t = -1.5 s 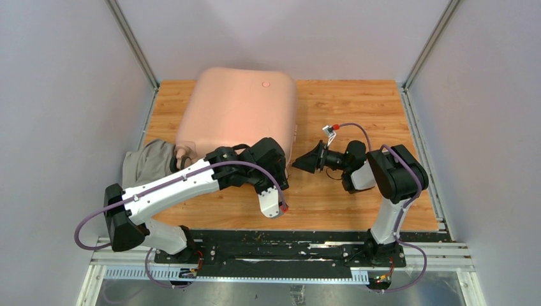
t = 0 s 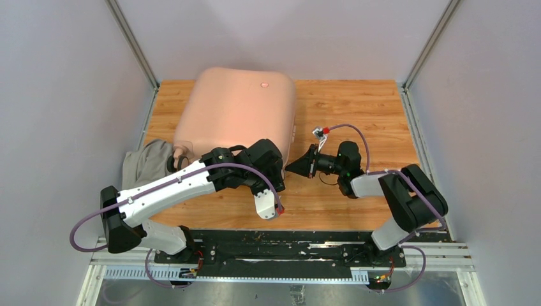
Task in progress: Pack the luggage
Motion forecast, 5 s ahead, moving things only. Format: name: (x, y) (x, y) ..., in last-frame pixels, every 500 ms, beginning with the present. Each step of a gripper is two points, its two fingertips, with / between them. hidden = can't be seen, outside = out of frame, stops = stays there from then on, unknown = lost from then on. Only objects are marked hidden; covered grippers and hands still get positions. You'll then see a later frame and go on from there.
pink hard-shell suitcase: (236, 123) (236, 123) (236, 123) (238, 122) (244, 120) (249, 118) stops
robot's left gripper: (277, 165)/(266, 171) (277, 164)/(266, 170) (277, 164)/(266, 170) (277, 163)/(266, 170) (303, 143)/(294, 153) (307, 137)/(299, 147) (305, 138)/(297, 148) (305, 138)/(297, 148) (304, 136)/(297, 146) (303, 126)/(297, 138) (309, 125)/(305, 138)
robot's right gripper: (285, 167)/(285, 167) (287, 169)/(287, 169) (283, 172)/(283, 172) (274, 180)/(274, 180) (296, 162)/(296, 162) (315, 157)/(322, 155) (303, 160)/(311, 155) (300, 152)/(304, 149) (300, 151)/(300, 151) (296, 147)/(296, 147) (302, 145)/(302, 145)

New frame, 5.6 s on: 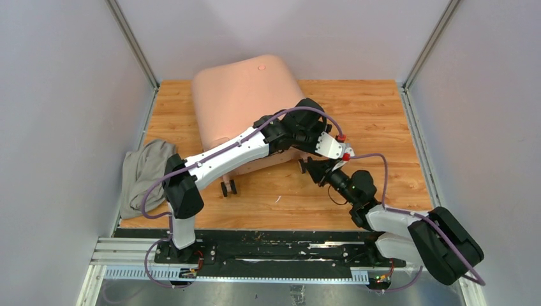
robot's left gripper: (313, 126)/(309, 139) (308, 121)/(307, 128) (305, 113)/(305, 118) (318, 135)/(304, 157) (315, 143)/(305, 152) (315, 143)/(304, 153) (313, 142)/(302, 152) (312, 142)/(303, 152) (312, 141)/(303, 152) (309, 125)/(294, 149) (226, 143)/(207, 167)
robot's right gripper: (304, 163)/(307, 161) (309, 155)/(317, 151) (305, 150)/(313, 146) (306, 150)/(313, 147) (309, 150)/(316, 147) (306, 145)/(310, 143) (305, 146)/(305, 146) (305, 147)/(305, 147) (301, 150)/(301, 150) stops

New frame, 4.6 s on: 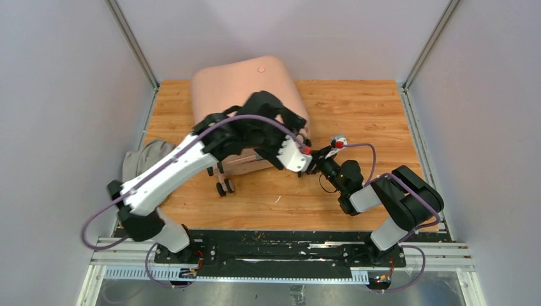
robot's left gripper: (294, 116)/(280, 143) (219, 153)/(197, 173) (225, 162)/(205, 172) (218, 165)/(202, 174) (236, 166)/(220, 174) (259, 146)/(259, 146) (222, 140)/(210, 150) (187, 140)/(174, 153) (199, 151)/(183, 170) (209, 156)/(197, 170) (230, 158)/(216, 168)
robot's right gripper: (300, 151)/(300, 151) (299, 151)/(299, 151) (296, 153)/(296, 153) (294, 156)/(294, 156) (301, 149)/(301, 149) (287, 164)/(287, 164) (293, 166)/(303, 161) (292, 170)/(302, 165) (291, 169)/(301, 164) (298, 163)/(305, 159) (297, 158)/(304, 153)

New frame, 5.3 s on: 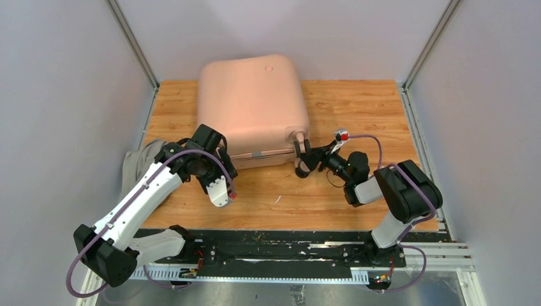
pink hard-shell suitcase: (253, 113) (253, 113) (254, 112) (257, 110) (259, 109) (259, 109) (250, 109) (242, 109) stops
robot's left gripper: (226, 157)/(211, 168) (216, 136)/(197, 155) (219, 137)/(208, 148) (216, 142)/(216, 142) (224, 145)/(224, 145) (226, 148)/(226, 148) (235, 152)/(235, 152) (239, 149)/(239, 149) (178, 95)/(198, 116) (178, 130)/(201, 137) (192, 140)/(202, 142)
robot's right gripper: (299, 153)/(307, 149) (298, 153)/(305, 149) (299, 154)/(302, 152) (305, 149)/(305, 149) (306, 148)/(306, 148) (304, 148)/(304, 148) (299, 150)/(299, 150) (281, 158)/(281, 158) stops

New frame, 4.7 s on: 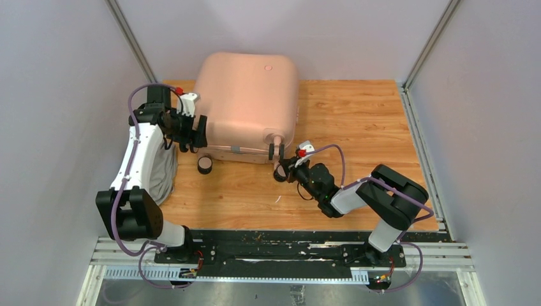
pink hard-shell suitcase: (243, 109) (243, 109) (249, 112) (258, 115) (265, 116) (269, 116) (274, 115) stops
robot's left gripper: (188, 139)/(207, 144) (193, 140)/(203, 142) (202, 147)/(213, 152) (211, 152)/(222, 158) (225, 151)/(234, 158) (228, 140)/(231, 143) (225, 154)/(239, 168) (234, 159)/(248, 169) (237, 159)/(244, 165) (234, 156)/(241, 162) (234, 156)/(241, 162)
robot's right gripper: (280, 159)/(280, 159) (281, 159)/(281, 159) (286, 159)/(286, 159) (250, 165)/(250, 165) (292, 164)/(300, 160) (320, 168)/(331, 167) (323, 166)/(337, 166) (319, 156)/(322, 156) (324, 150)/(324, 150) (332, 155)/(332, 155) (319, 153)/(328, 151)

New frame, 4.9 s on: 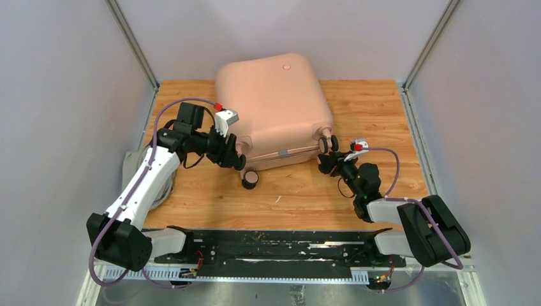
robot's left gripper: (234, 156)/(241, 162) (234, 156)/(241, 162) (234, 154)/(241, 160) (235, 155)/(242, 161) (239, 154)/(246, 160) (223, 138)/(232, 144) (241, 112)/(251, 140) (315, 127)/(298, 148) (332, 131)/(309, 144) (328, 137)/(317, 143) (326, 135)/(315, 141)
robot's right gripper: (320, 153)/(329, 151) (322, 149)/(324, 148) (322, 146)/(322, 146) (311, 149)/(311, 149) (297, 149)/(298, 148) (338, 146)/(354, 150) (330, 156)/(344, 160) (328, 156)/(340, 158) (322, 161)/(333, 163) (317, 154)/(326, 153) (313, 147)/(321, 145)

